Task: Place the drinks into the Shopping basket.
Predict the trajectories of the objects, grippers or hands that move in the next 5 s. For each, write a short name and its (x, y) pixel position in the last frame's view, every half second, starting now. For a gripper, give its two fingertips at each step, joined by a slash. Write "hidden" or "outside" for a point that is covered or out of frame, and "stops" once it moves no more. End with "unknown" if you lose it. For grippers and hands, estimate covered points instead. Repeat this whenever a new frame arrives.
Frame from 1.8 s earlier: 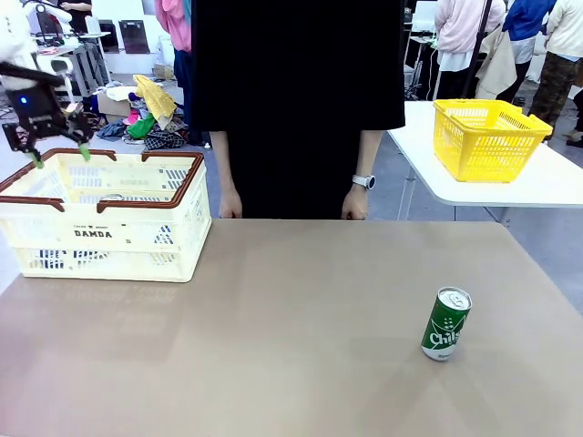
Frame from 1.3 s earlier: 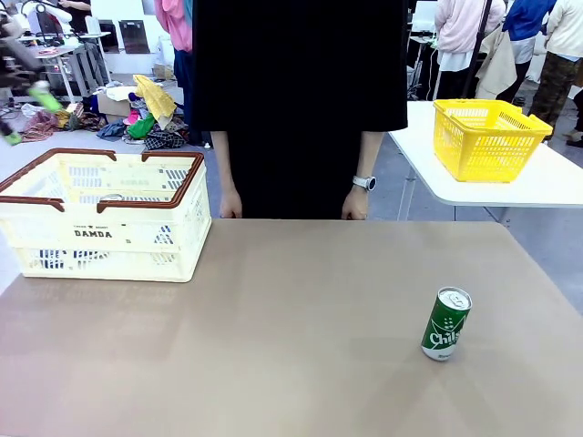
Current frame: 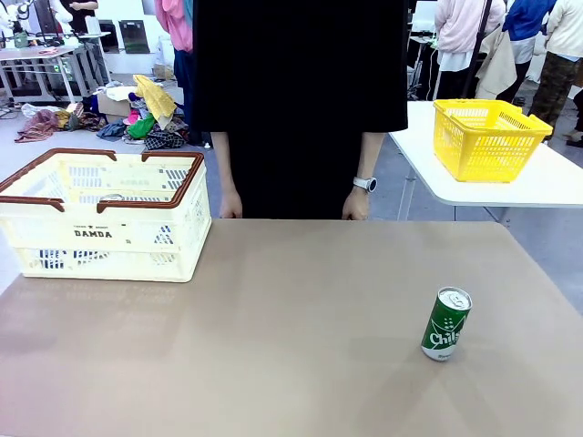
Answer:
robot's right gripper: outside outside outside outside outside/(548, 228) outside/(538, 233) (566, 232)/(511, 250) (505, 262)/(452, 273) (473, 310)/(421, 310) (475, 315)/(422, 313) (487, 286)/(432, 281)

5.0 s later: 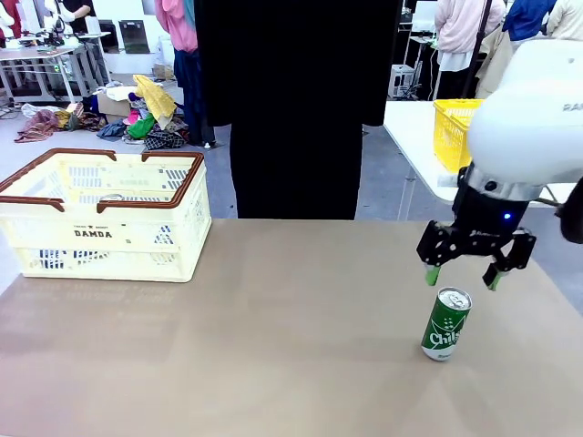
green soda can: (446, 324) (446, 324) (446, 324) (446, 324) (446, 324) (446, 324) (446, 316) (402, 280) (321, 249) (280, 261) (263, 270)
robot's right gripper: (487, 286)/(432, 281) (498, 278)/(441, 272) (484, 303)/(429, 300) (476, 323)/(424, 320) (472, 320)/(421, 316) (467, 323)/(429, 321) (465, 323)/(433, 322) (439, 259)/(410, 262) (318, 252)/(294, 262) (293, 250)/(275, 267) (276, 257)/(260, 275)

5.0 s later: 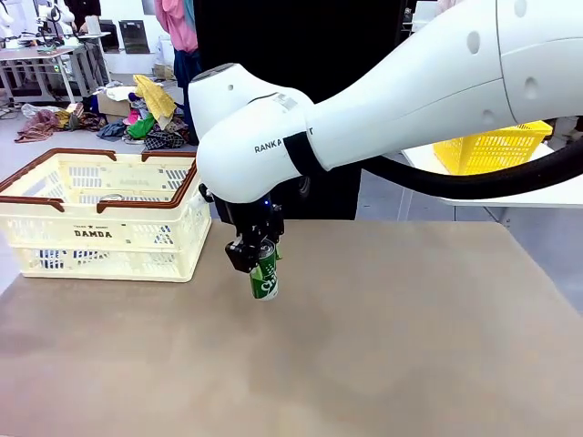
green soda can: (263, 270) (269, 281) (272, 284) stops
robot's left gripper: outside outside outside outside outside outside outside outside outside (76, 148)/(39, 182) (221, 163)/(171, 164)
robot's right gripper: (276, 257)/(260, 275) (281, 268)/(264, 285) (285, 274)/(269, 291) (286, 268)/(262, 292) (281, 237)/(251, 265) (334, 205)/(289, 218) (498, 197)/(475, 158) (551, 224)/(557, 175) (545, 213)/(546, 164) stops

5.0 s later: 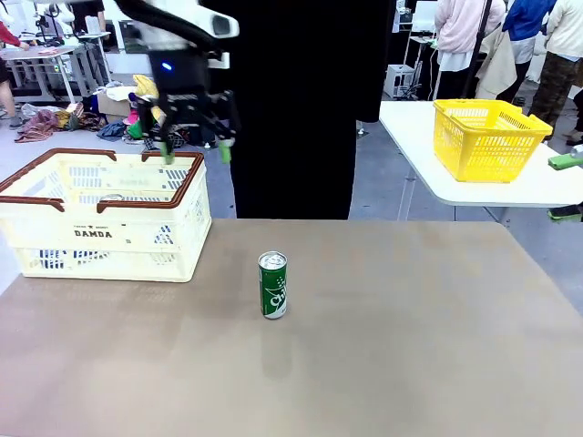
green soda can: (273, 285) (273, 285) (273, 285) (273, 285) (273, 285) (273, 285) (273, 285) (273, 285) (273, 285) (263, 216) (240, 153)
robot's left gripper: (221, 163)/(171, 164) (252, 203)/(205, 205) (257, 184)/(210, 187) (288, 224)/(238, 231) (291, 258)/(243, 262) (296, 264)/(252, 267) (299, 281)/(255, 281) (291, 285)/(258, 286) (288, 285)/(260, 286) (286, 232)/(256, 231) (256, 153)/(227, 148)

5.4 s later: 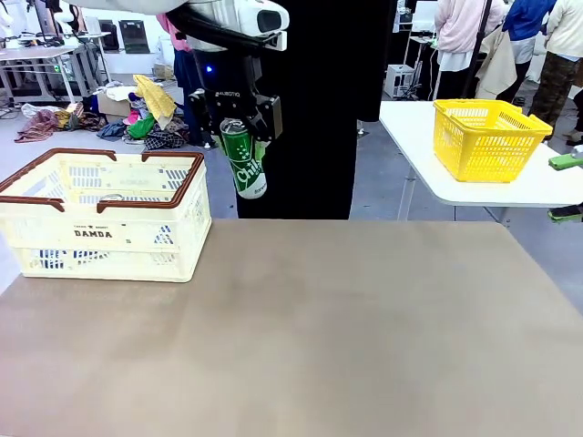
green soda can: (243, 158) (185, 121) (143, 141) (134, 175) (136, 196) (137, 210) (139, 221) (142, 226) stops
robot's left gripper: (260, 161)/(232, 155) (207, 120)/(181, 119) (153, 133)/(129, 138) (149, 174)/(124, 176) (151, 195)/(127, 195) (149, 206)/(125, 204) (150, 216)/(126, 214) (153, 221)/(129, 219) (164, 201)/(129, 201) (166, 118)/(133, 136) (46, 103)/(48, 152)

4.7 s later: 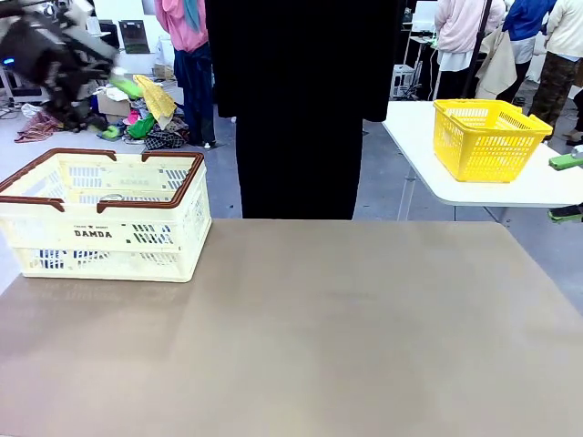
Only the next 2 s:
robot's left gripper: (142, 101)/(121, 135) outside outside outside outside

